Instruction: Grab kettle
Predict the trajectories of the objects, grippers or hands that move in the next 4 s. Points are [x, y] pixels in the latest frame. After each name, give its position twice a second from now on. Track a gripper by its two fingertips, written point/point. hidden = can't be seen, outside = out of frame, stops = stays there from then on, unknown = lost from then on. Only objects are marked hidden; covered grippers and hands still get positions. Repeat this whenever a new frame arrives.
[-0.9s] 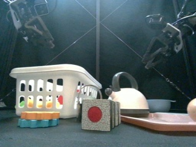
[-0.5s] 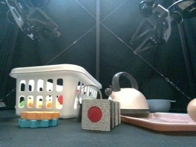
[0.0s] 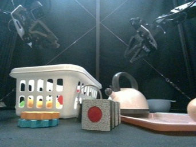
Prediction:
robot's left gripper: [56, 44]/[53, 35] [57, 40]/[53, 32] [54, 41]/[49, 34] [53, 45]/[49, 38] [52, 46]/[48, 39] [52, 47]/[48, 40] [52, 47]/[48, 40] [51, 49]/[48, 42] [51, 49]/[48, 42]
robot's right gripper: [127, 53]/[133, 59] [119, 54]/[123, 59] [124, 55]/[123, 62] [130, 70]/[127, 75] [130, 76]/[127, 80] [128, 71]/[126, 75] [128, 65]/[126, 70] [128, 67]/[126, 72] [129, 77]/[127, 80]

